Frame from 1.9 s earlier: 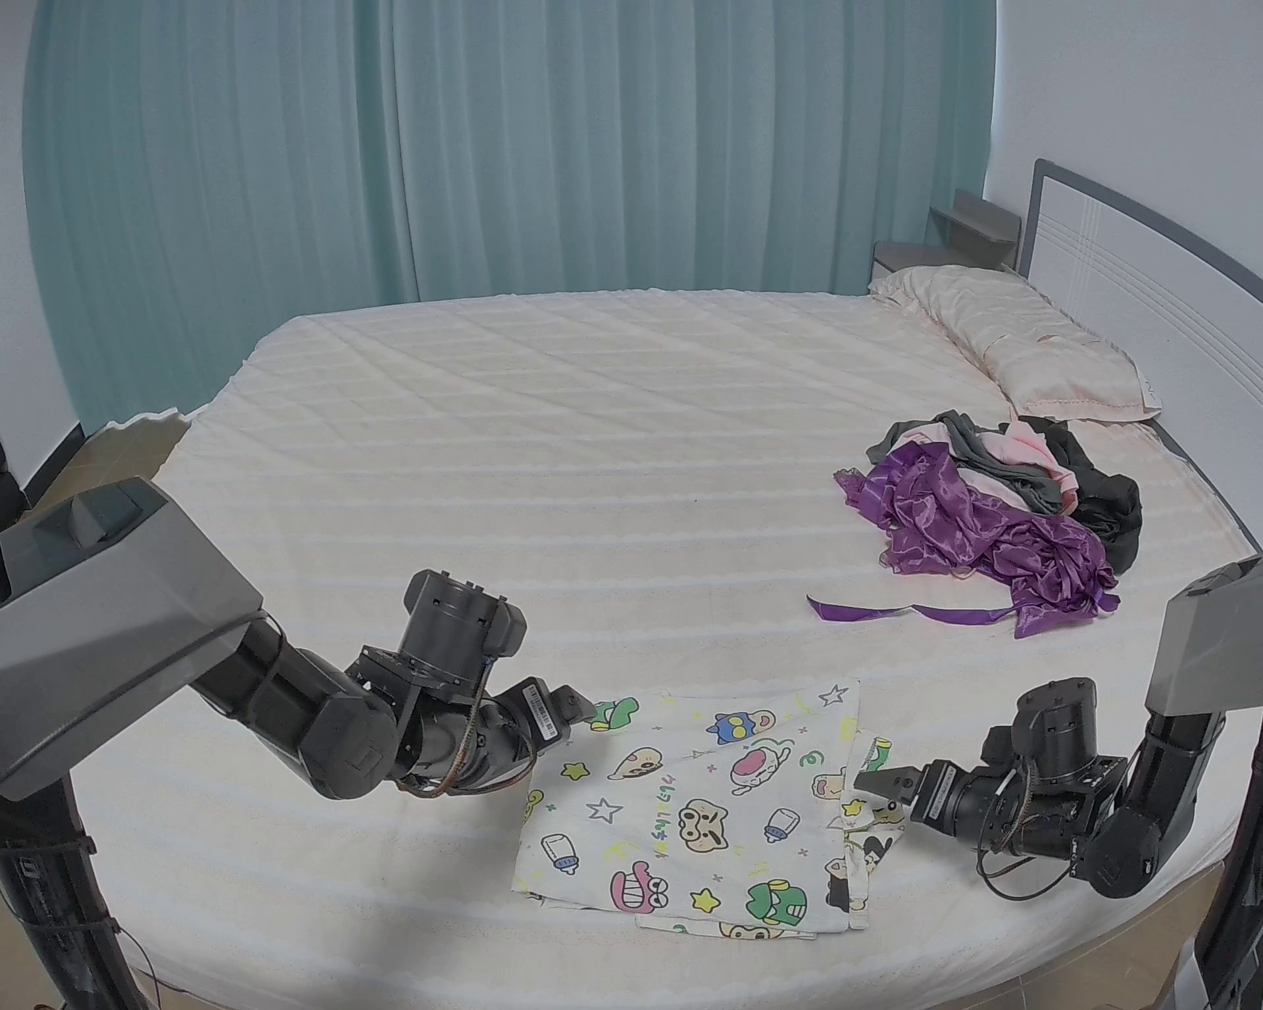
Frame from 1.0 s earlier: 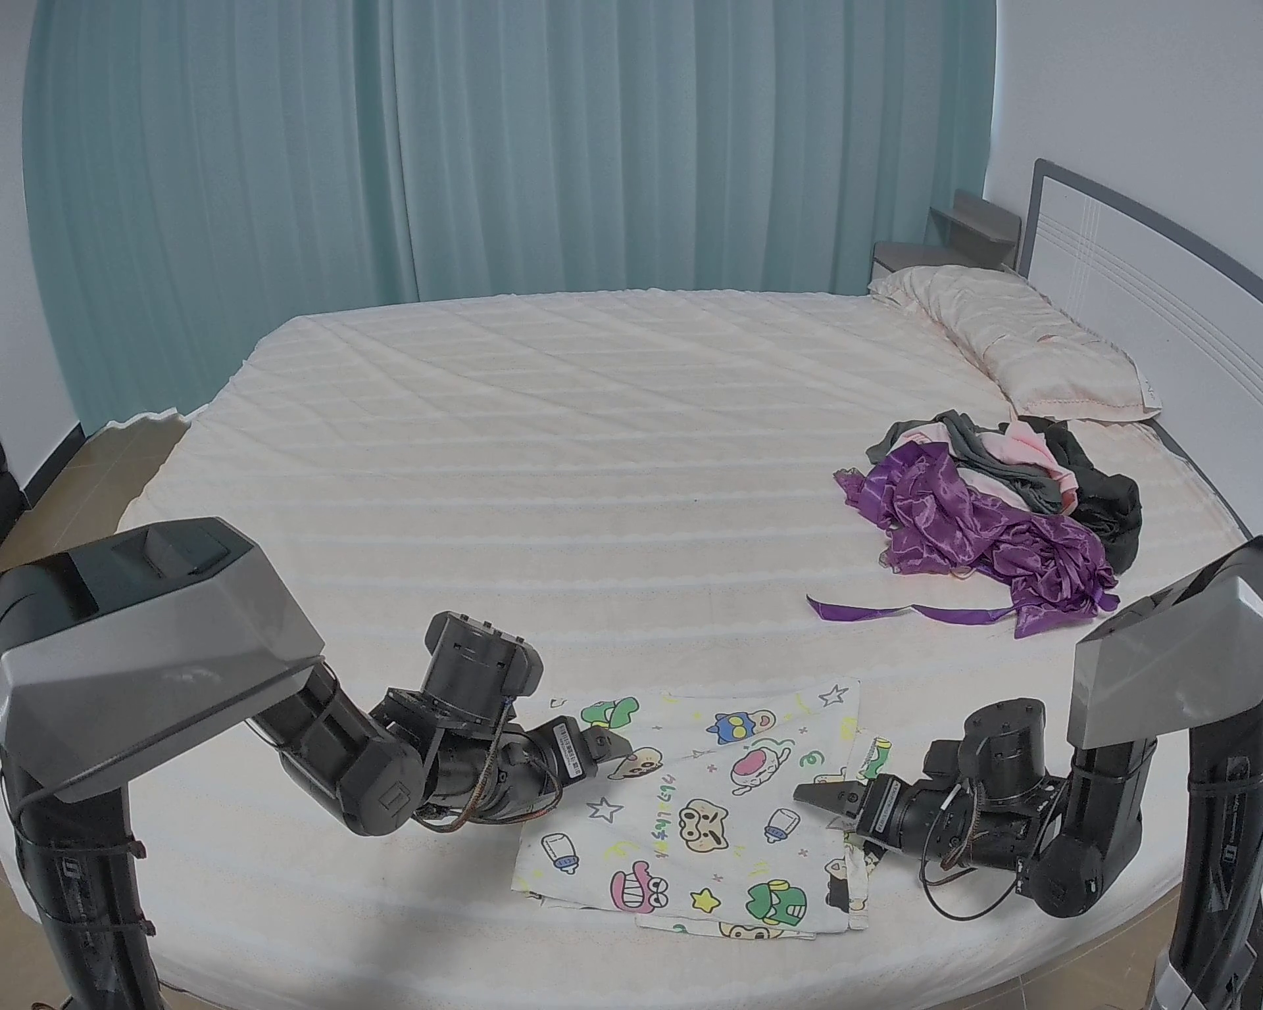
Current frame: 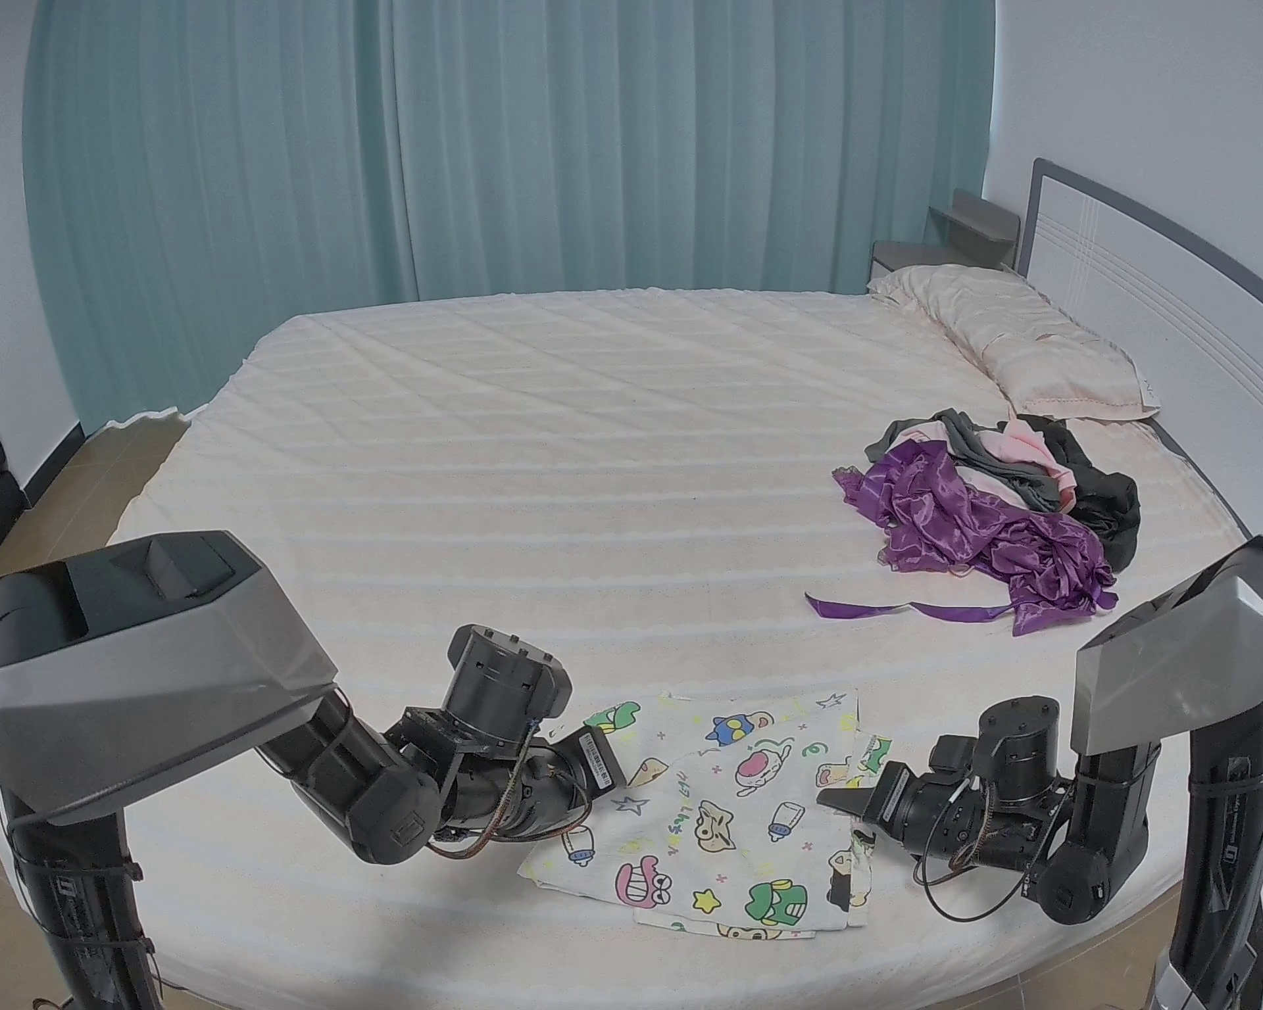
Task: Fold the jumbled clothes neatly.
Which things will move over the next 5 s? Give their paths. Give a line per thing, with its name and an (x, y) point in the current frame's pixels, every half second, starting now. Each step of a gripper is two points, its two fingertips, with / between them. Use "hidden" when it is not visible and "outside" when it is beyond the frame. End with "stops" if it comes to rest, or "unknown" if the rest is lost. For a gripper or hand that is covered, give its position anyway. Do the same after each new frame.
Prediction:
white cartoon-print garment: (707, 813) (714, 815) (724, 809) (722, 819) (720, 829) stops
robot's left gripper: (609, 784)/(617, 779) (609, 774)/(617, 769) (611, 773)/(619, 768) (611, 774)/(619, 769) (576, 809)/(629, 780) (510, 813)/(596, 765) (512, 801)/(597, 746) (514, 798)/(599, 743) (564, 789)/(647, 727) (568, 852)/(657, 802) (573, 847)/(660, 795)
robot's right gripper: (825, 793)/(829, 796) (836, 782)/(840, 786) (847, 772)/(851, 776) (854, 766)/(858, 770) (845, 762)/(871, 788) (861, 821)/(918, 840) (839, 889)/(896, 891) (873, 919)/(877, 919) (847, 917)/(904, 913) (877, 860)/(938, 860) (872, 734)/(926, 756)

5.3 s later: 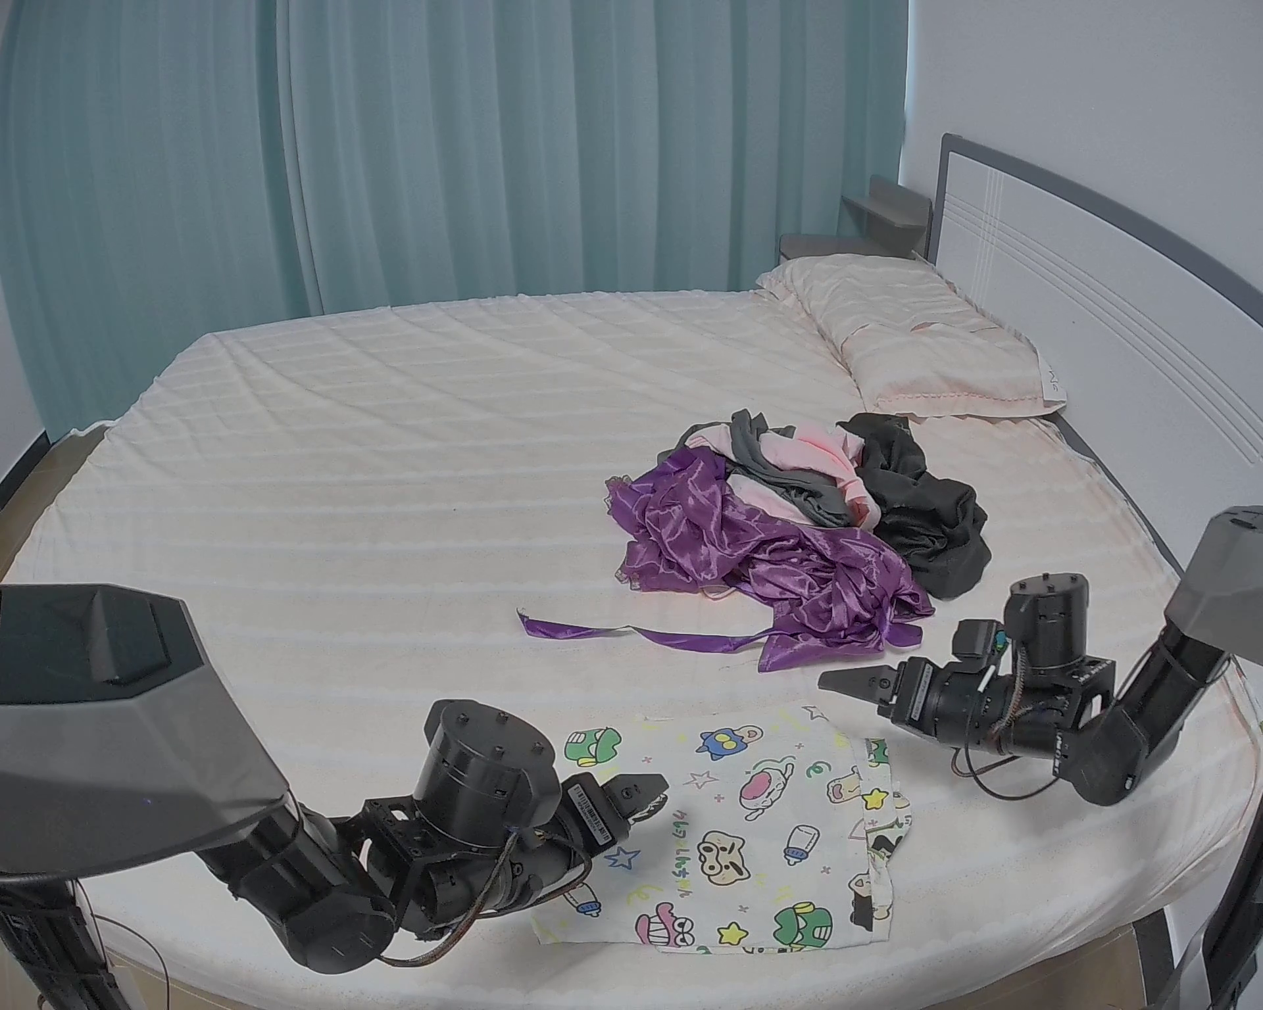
robot's left gripper: (572, 839)/(659, 784) (573, 852)/(662, 800) (574, 855)/(663, 805) (575, 857)/(663, 808) (572, 852)/(660, 802) (450, 717)/(530, 656) (259, 646)/(337, 579) (85, 691)/(158, 636) outside/(29, 697) outside outside
robot's right gripper: (826, 679)/(882, 708) (771, 689)/(832, 719) (795, 705)/(803, 710) (819, 697)/(822, 699) (812, 666)/(862, 701) (911, 601)/(963, 649) (1038, 609)/(1084, 641) (1131, 762)/(1171, 752) (1166, 857)/(1220, 813) (1185, 849)/(1252, 804) (1184, 854)/(1252, 806)

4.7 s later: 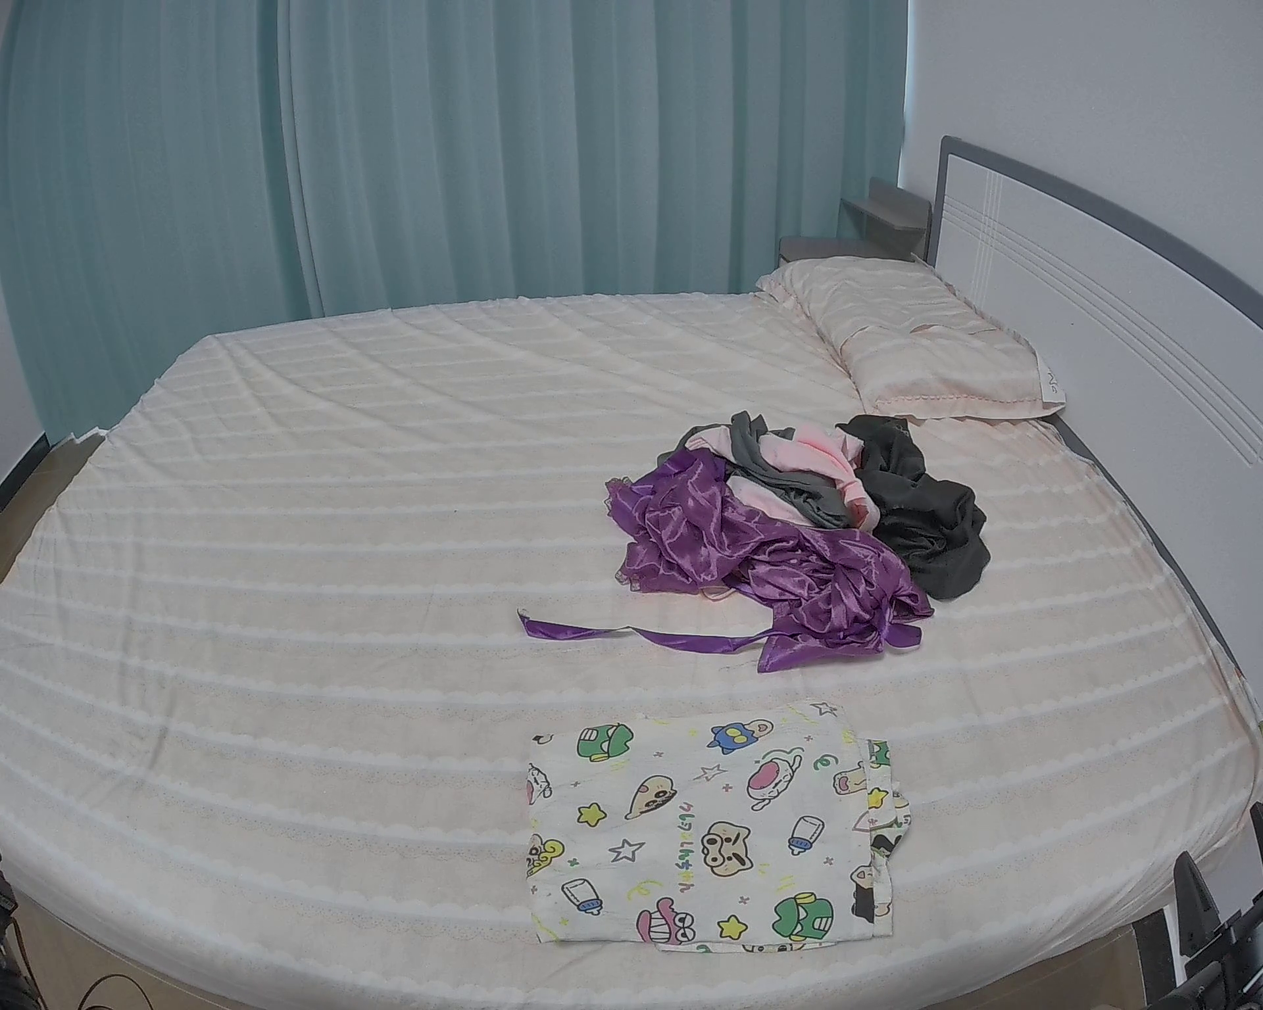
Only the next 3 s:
robot's left gripper: outside outside/(22, 800) (53, 829)/(138, 866) (74, 834)/(164, 890) (47, 829)/(132, 873) stops

